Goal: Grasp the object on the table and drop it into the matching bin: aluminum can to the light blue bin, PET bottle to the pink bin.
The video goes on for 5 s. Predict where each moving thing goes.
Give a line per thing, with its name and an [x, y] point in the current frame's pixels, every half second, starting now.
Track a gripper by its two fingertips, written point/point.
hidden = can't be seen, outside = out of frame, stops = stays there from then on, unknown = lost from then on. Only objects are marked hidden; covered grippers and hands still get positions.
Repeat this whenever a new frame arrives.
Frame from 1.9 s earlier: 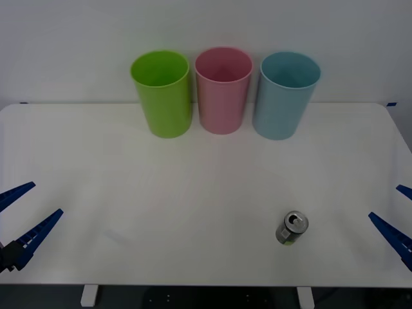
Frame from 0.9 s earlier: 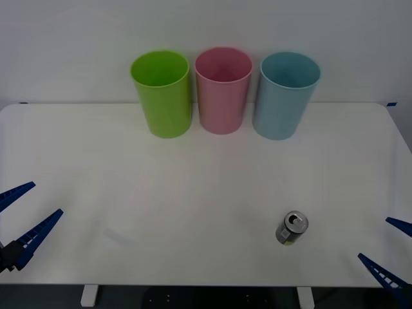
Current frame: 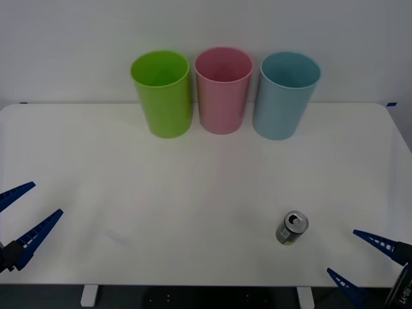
black aluminum can: [292, 228] [292, 228] [292, 228] [292, 228] [292, 228] [292, 227] [293, 226] [294, 224] [303, 203] [318, 168] [334, 123]
robot's right gripper: [332, 269]/[356, 234] [311, 262]/[336, 230] [292, 256]/[318, 225] [279, 248]/[306, 220] [270, 240]/[298, 214] [272, 233]/[292, 216] [281, 223]/[282, 221] [284, 216]/[285, 215] [291, 197]/[292, 196] [303, 162]/[305, 161] [320, 115]/[321, 114]

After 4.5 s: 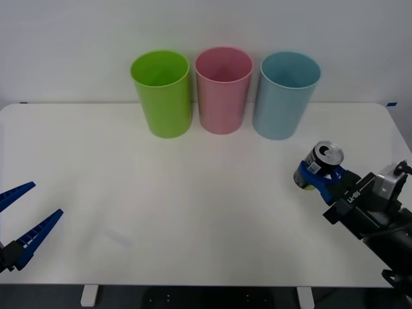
black aluminum can: [319, 165] [335, 120] [345, 76] [335, 50] [317, 38] [303, 54] [290, 81] hidden hidden hidden hidden
robot's right gripper: [305, 159]/[306, 157] [321, 112]/[322, 111] [332, 70]/[334, 69] [324, 43]/[326, 43] [306, 31]/[308, 31] [294, 29]/[296, 29] [285, 31]/[301, 28] [275, 34]/[309, 25] [282, 41]/[315, 31] [292, 73]/[322, 58] [303, 125]/[330, 102]

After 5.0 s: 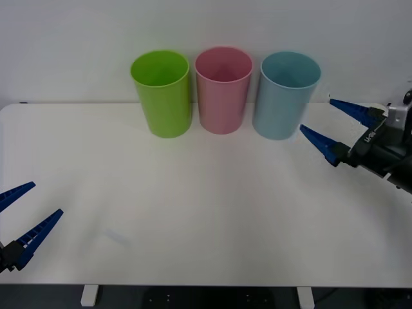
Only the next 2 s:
robot's right gripper: [303, 125]/[330, 102] [316, 166]/[339, 135] [325, 205]/[348, 171] [332, 235]/[355, 200] [334, 257]/[355, 220]

